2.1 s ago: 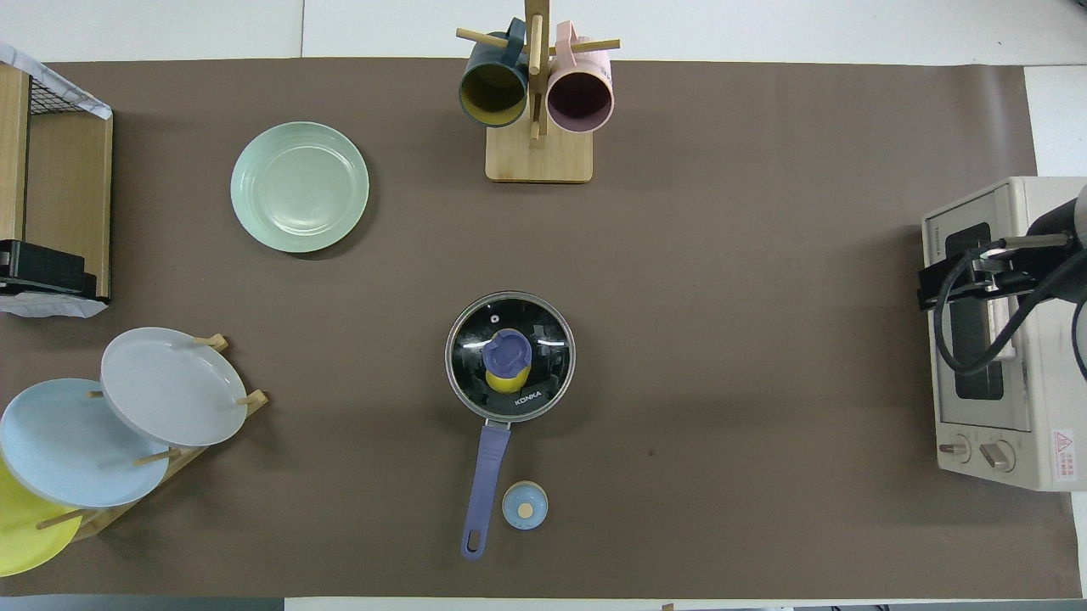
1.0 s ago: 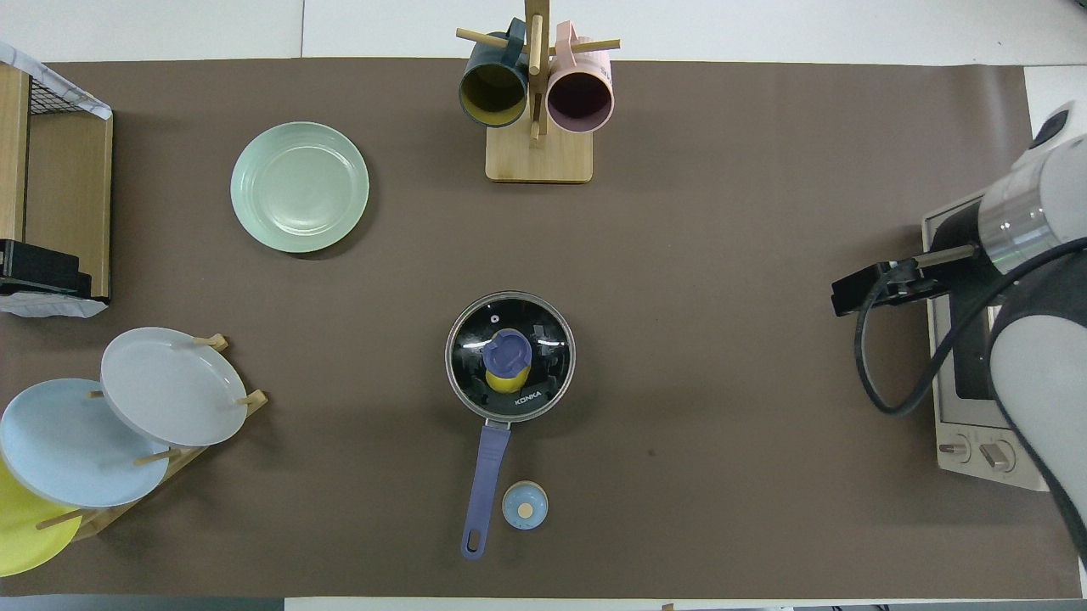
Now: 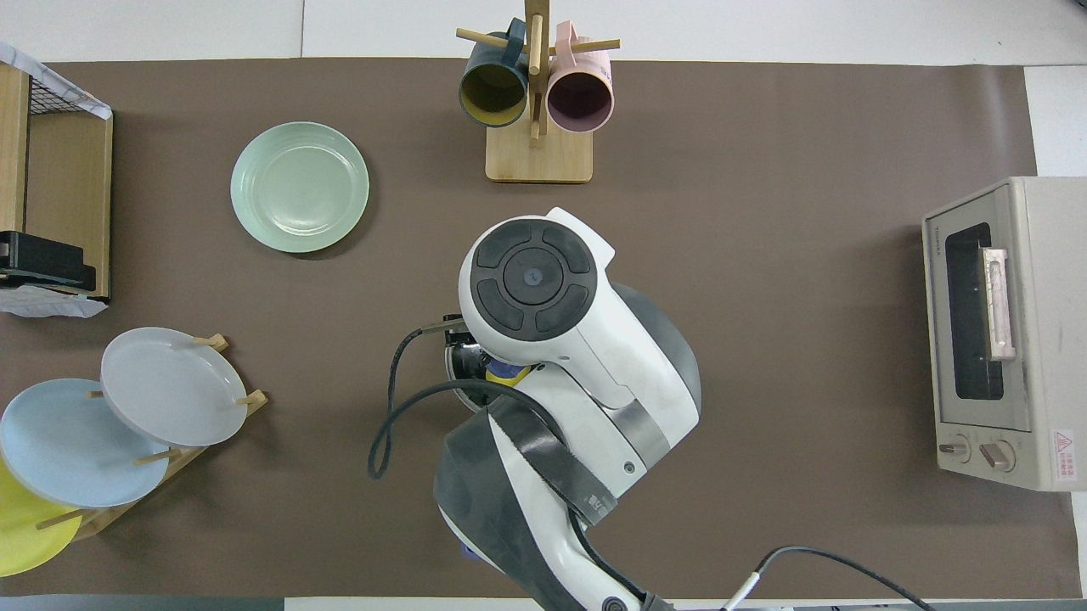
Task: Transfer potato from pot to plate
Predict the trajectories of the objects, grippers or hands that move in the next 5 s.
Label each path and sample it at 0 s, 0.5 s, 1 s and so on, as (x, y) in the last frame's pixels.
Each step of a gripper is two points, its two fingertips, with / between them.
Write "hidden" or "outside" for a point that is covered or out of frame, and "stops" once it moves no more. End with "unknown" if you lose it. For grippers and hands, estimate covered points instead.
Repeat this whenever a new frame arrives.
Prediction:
glass lid with blue knob: (510, 356) (510, 356) hidden hidden (516, 350) (578, 296) (749, 273) (798, 287) stops
robot's left gripper: (82, 277)/outside (80, 278)/outside (43, 277)/(42, 277) (66, 275)/(18, 280) (84, 270)/outside (96, 262)/outside (354, 272)/(260, 279) (525, 351)/(449, 354) (535, 344)/(469, 347) (540, 351)/(476, 357) (547, 356)/(485, 364)
robot's right gripper: (553, 323)/(477, 333) (543, 332)/(473, 346) (540, 341)/(473, 356) (535, 343)/(480, 356) (534, 336)/(487, 347) (649, 255)/(603, 272) (788, 246)/(746, 266) (822, 268)/(787, 290) (826, 271)/(786, 295) (865, 250)/(805, 281) (951, 258)/(868, 277)

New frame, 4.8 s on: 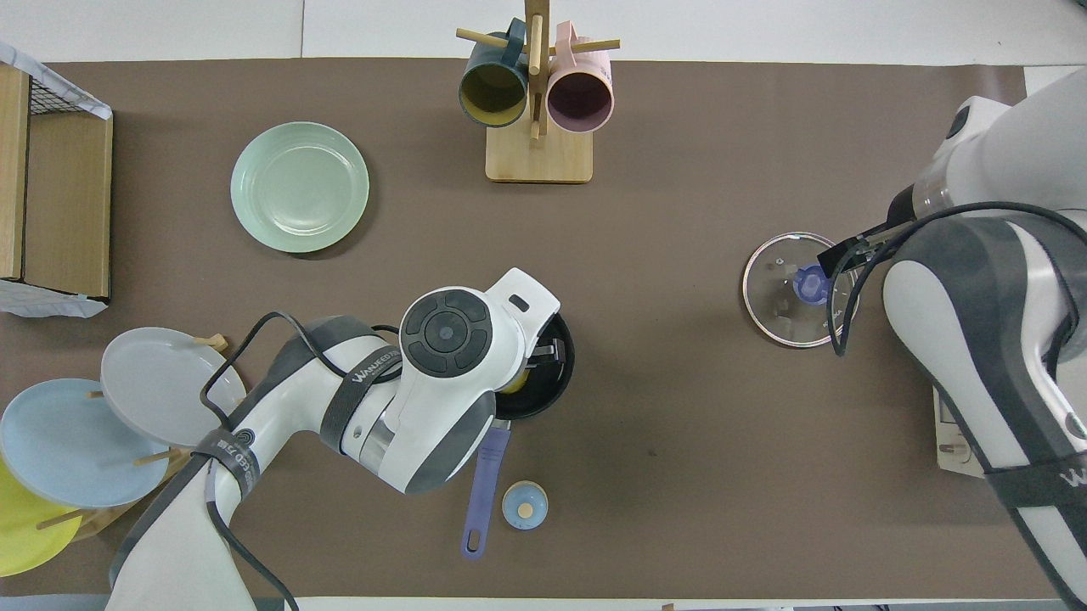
yellow potato: (508, 360) hidden hidden hidden (516, 351) (416, 270) (277, 169) (258, 143) (287, 163) stops
robot's left gripper: (543, 355)/(480, 362) (552, 362)/(490, 369) (553, 366)/(492, 372) (542, 363)/(493, 369) (537, 359)/(499, 363) (449, 278)/(405, 285) (265, 167)/(223, 170) (270, 142)/(234, 142) (296, 169)/(263, 168) (304, 175)/(257, 173) (244, 155)/(175, 154)
robot's right gripper: (918, 247)/(842, 270) (994, 281)/(903, 293) (1004, 286)/(912, 297) (1016, 295)/(924, 304) (1024, 295)/(932, 303) (1028, 294)/(935, 302) (1023, 292)/(930, 300) (1026, 293)/(933, 301) (1036, 295)/(943, 301) stops

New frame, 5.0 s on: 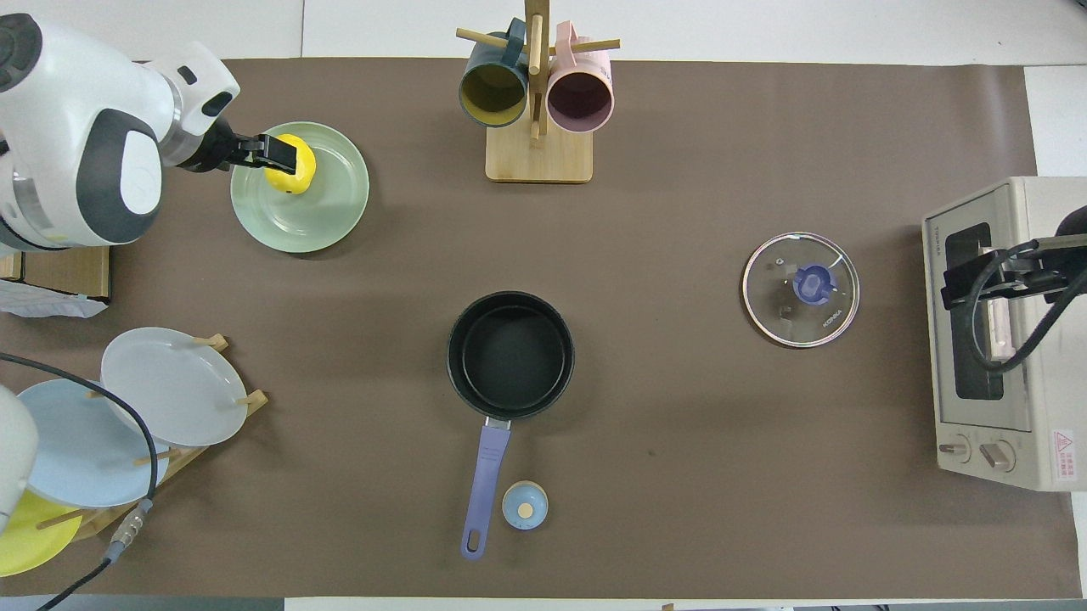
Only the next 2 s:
robot's left gripper: (244, 155)/(175, 154) (107, 210)/(10, 210) (118, 280)/(23, 280) (106, 305)/(7, 304) (112, 300)/(14, 299)

